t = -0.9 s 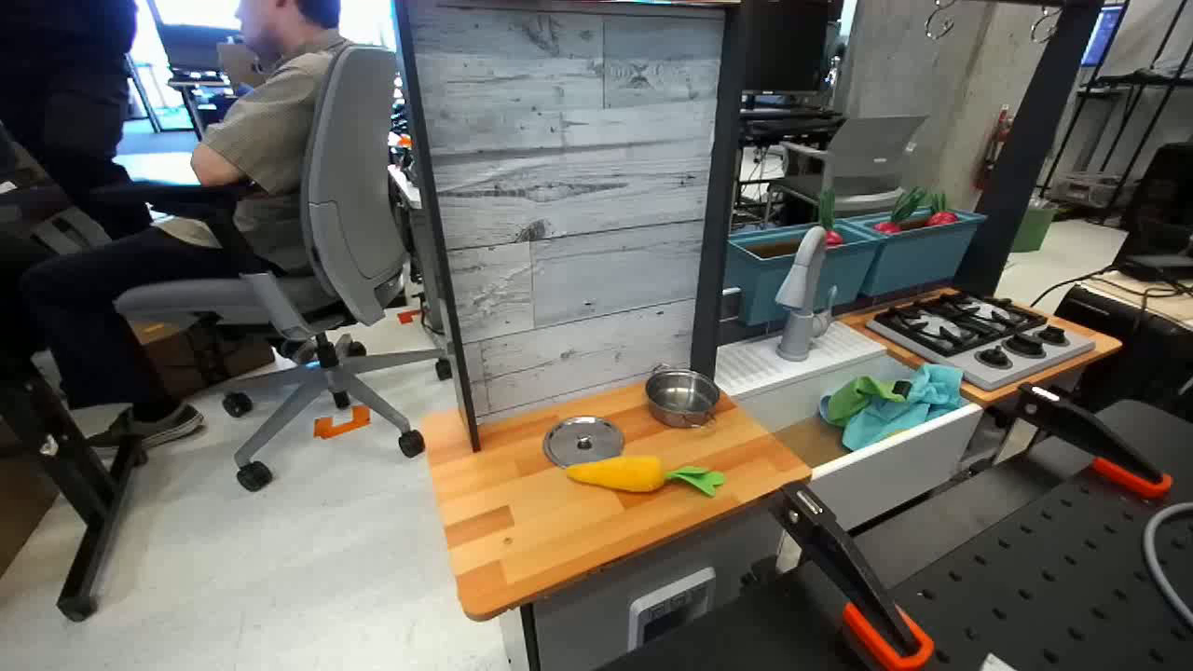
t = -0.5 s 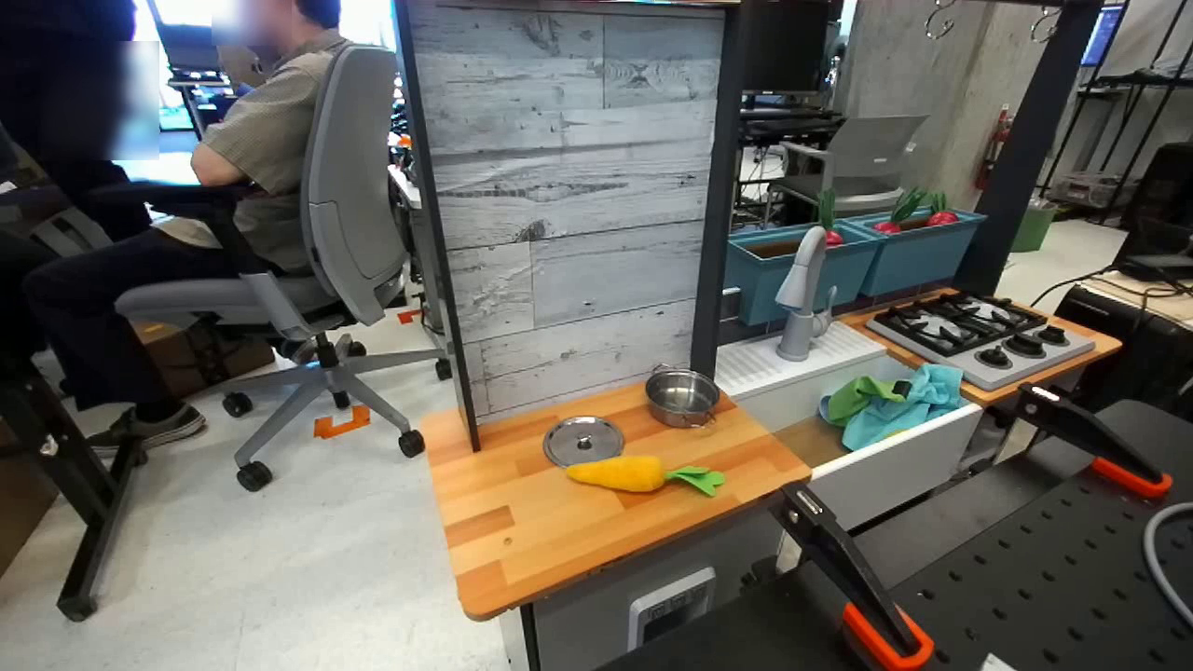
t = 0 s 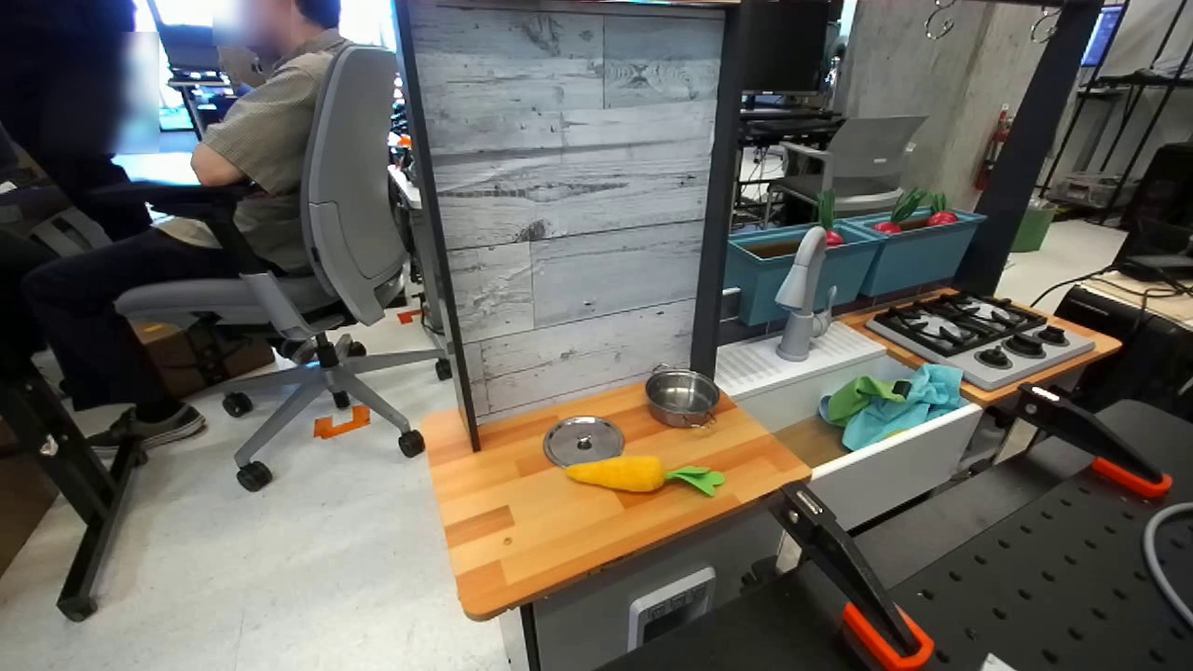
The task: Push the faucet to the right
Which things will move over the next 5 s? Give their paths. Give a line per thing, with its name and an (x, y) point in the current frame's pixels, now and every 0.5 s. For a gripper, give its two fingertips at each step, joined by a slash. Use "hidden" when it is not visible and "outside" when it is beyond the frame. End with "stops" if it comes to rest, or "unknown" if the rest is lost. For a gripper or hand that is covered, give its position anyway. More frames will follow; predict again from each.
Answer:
gripper: outside outside outside (899, 69)/(811, 56) (919, 134)/(833, 127) (931, 180)/(846, 175) (909, 231)/(830, 224) (882, 254)/(806, 245) (858, 248)/(786, 237) (840, 254)/(776, 241) (822, 264)/(796, 259)

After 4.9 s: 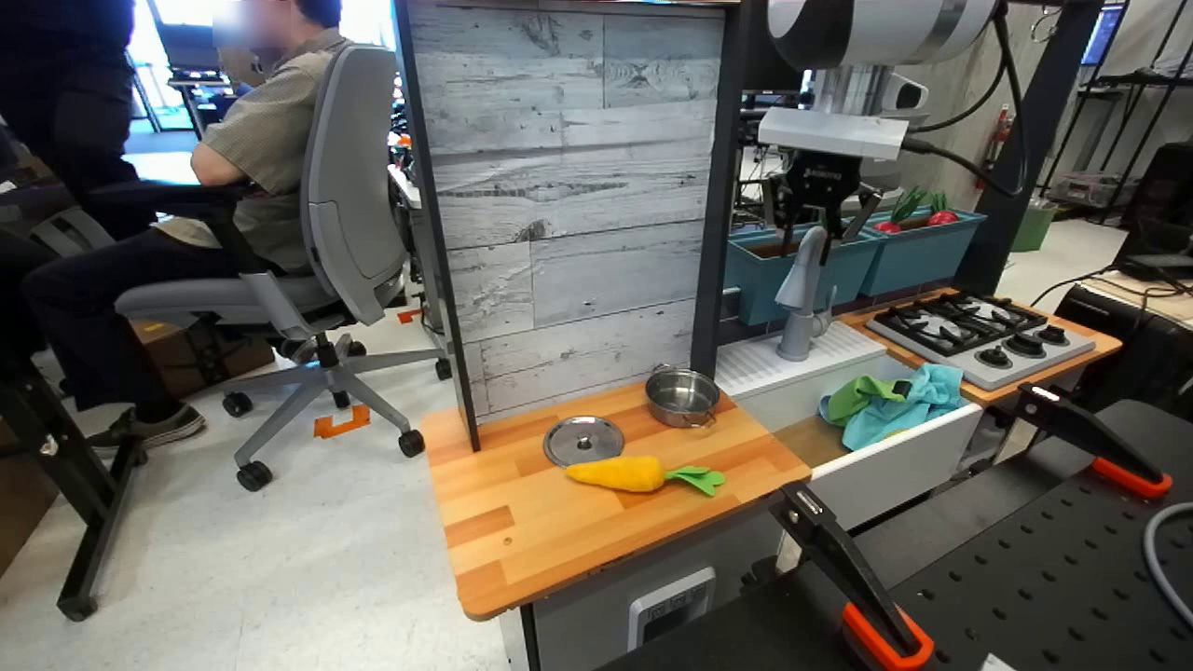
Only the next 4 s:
gripper: (824, 262)/(787, 255) (826, 265)/(808, 263) (837, 265)/(820, 263) (850, 265)/(832, 264) (855, 265)/(837, 265) (860, 265)/(842, 265) (894, 265)/(851, 266) (925, 262)/(853, 266) (924, 262)/(852, 267)

